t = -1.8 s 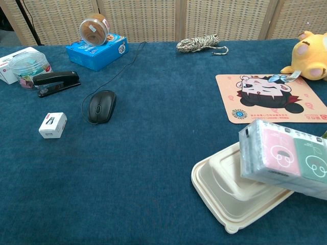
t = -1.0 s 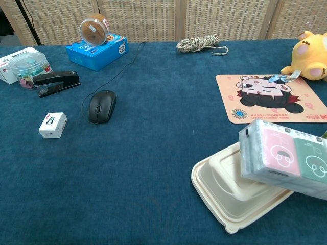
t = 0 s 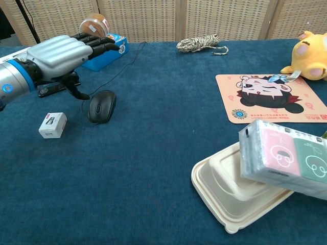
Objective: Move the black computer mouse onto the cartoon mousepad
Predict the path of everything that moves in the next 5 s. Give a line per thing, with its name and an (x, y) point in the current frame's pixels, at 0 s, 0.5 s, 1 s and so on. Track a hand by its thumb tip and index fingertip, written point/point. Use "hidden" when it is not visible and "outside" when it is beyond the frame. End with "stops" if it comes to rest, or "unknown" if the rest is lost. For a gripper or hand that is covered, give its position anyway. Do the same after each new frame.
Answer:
black computer mouse: (102, 106) (102, 106) (102, 106) (102, 106) (102, 106) (101, 106) (116, 99) (138, 94) (174, 102) (185, 106) (197, 108)
left robot hand: (89, 97)/(119, 48) (87, 101)/(118, 55) (86, 103)/(118, 59) (88, 106)/(124, 68) (92, 110)/(133, 81) (91, 111)/(118, 98) (103, 99)/(133, 91) (123, 91)/(154, 90) (161, 97)/(194, 104) (170, 88)/(223, 85) (160, 60)/(211, 38)

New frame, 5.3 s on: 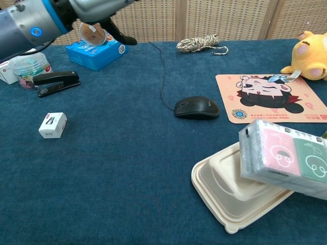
black computer mouse: (197, 108) (197, 108) (197, 108) (197, 108) (197, 108) (197, 108) (197, 108) (196, 109) (199, 98) (234, 72) (259, 77)
left robot hand: (136, 43)/(166, 0) (33, 51)/(49, 0) outside outside outside outside outside outside outside outside outside
right robot hand: outside outside outside (286, 82)/(264, 26) (229, 113)/(206, 66) (212, 122)/(194, 81) (205, 125)/(194, 96) (202, 122)/(195, 98) (203, 111)/(198, 87) (235, 85)/(240, 61) (258, 90)/(266, 67)

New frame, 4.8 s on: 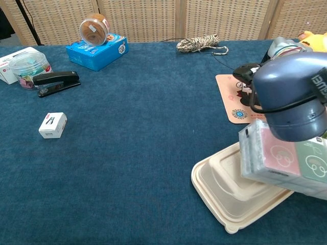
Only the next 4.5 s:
black computer mouse: (254, 75) (266, 80) (266, 90) (267, 86) (264, 93) stops
right robot hand: (253, 88)/(261, 65) (264, 93)/(272, 70) (263, 103)/(272, 80) (264, 99)/(273, 76) (261, 105)/(270, 81) (256, 101)/(264, 69) (252, 78)/(251, 39) (291, 48)/(294, 14) (314, 30)/(319, 0) outside

